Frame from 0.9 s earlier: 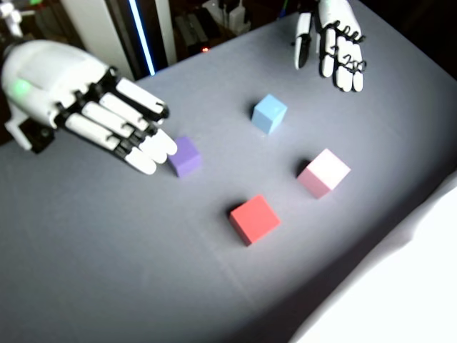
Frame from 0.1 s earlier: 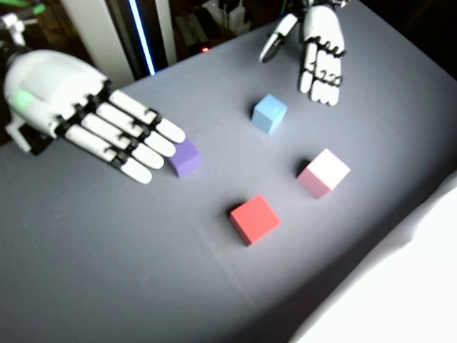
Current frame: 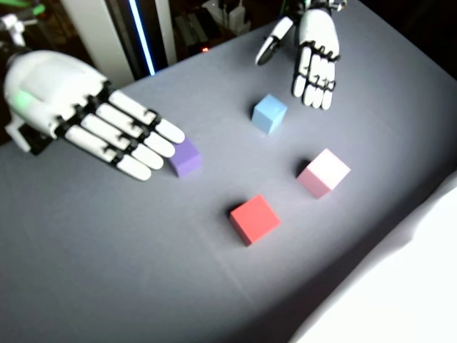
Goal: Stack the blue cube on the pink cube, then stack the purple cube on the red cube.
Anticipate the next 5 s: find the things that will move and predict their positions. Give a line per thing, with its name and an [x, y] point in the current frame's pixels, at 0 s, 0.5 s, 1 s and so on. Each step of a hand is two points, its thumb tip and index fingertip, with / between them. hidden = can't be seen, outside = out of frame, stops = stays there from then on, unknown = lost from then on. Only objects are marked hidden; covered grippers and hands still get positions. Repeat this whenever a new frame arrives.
light blue cube: [269, 114] [269, 114] [269, 114] [271, 112] [284, 111] [320, 124] [341, 140] [338, 152] [333, 159] stops
left robot hand: [118, 114]/[182, 139] [118, 116]/[183, 141] [117, 117]/[181, 142] [116, 119]/[179, 145] [116, 120]/[179, 147] [117, 121]/[179, 148] [118, 123]/[179, 150] [118, 124]/[179, 152] [119, 124]/[181, 152] [119, 124]/[181, 152] [127, 120]/[186, 141]
right robot hand: [258, 63]/[296, 95] [250, 81]/[284, 120] [246, 92]/[267, 134] [254, 100]/[268, 130] [271, 103]/[283, 127] [303, 119]/[322, 143] [321, 136]/[343, 160] [319, 146]/[340, 172] [307, 150]/[337, 188] [298, 149]/[345, 197] [303, 106]/[362, 142]

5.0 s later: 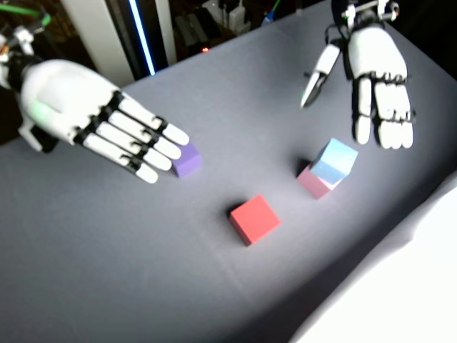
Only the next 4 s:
purple cube: [184, 156] [184, 156] hidden hidden hidden [267, 219] stops
left robot hand: [127, 120]/[186, 141] [145, 135]/[205, 155] [163, 146]/[216, 161] [185, 160]/[236, 177] [210, 178]/[264, 202] [234, 197]/[293, 227] [225, 179]/[293, 204] [193, 137]/[274, 149] [168, 104]/[258, 104]
right robot hand: [303, 106]/[362, 142] [311, 79]/[365, 96] [312, 66]/[363, 75] [307, 66]/[356, 77] [299, 67]/[345, 82] [292, 67]/[334, 86] [293, 63]/[337, 78] [301, 55]/[350, 63] [307, 49]/[360, 50]

